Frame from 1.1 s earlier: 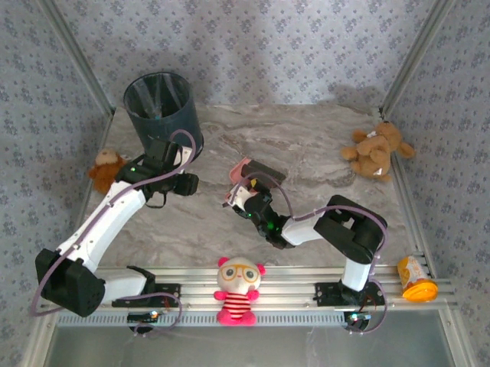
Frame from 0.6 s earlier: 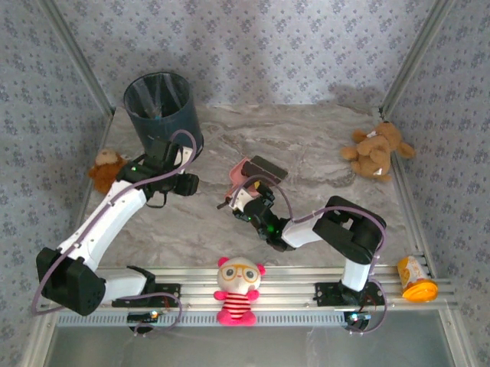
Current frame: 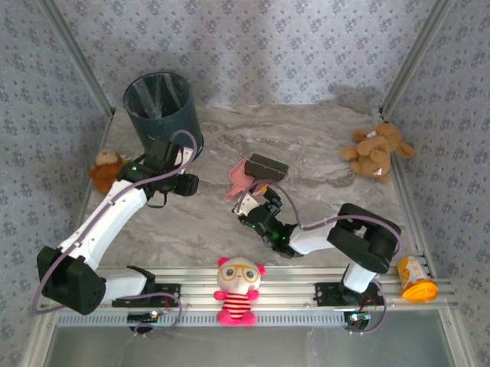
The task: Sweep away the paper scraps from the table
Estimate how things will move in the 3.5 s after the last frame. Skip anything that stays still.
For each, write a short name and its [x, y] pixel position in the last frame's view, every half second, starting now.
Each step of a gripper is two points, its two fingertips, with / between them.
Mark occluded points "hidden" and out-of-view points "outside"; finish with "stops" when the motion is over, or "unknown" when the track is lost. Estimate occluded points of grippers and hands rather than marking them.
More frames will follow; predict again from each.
robot's left gripper: [179, 180]/[193, 184] [178, 181]/[193, 185] [155, 171]/[172, 172] [138, 177]/[156, 175] [127, 179]/[147, 175] [128, 183]/[155, 178] [136, 177]/[163, 174] [144, 180]/[169, 179]
robot's right gripper: [246, 206]/[263, 190] [262, 206]/[281, 191] [280, 192]/[302, 183] [308, 175]/[333, 172] [318, 165]/[345, 165] [328, 163]/[355, 165] [334, 168]/[362, 172] [335, 174]/[361, 178]

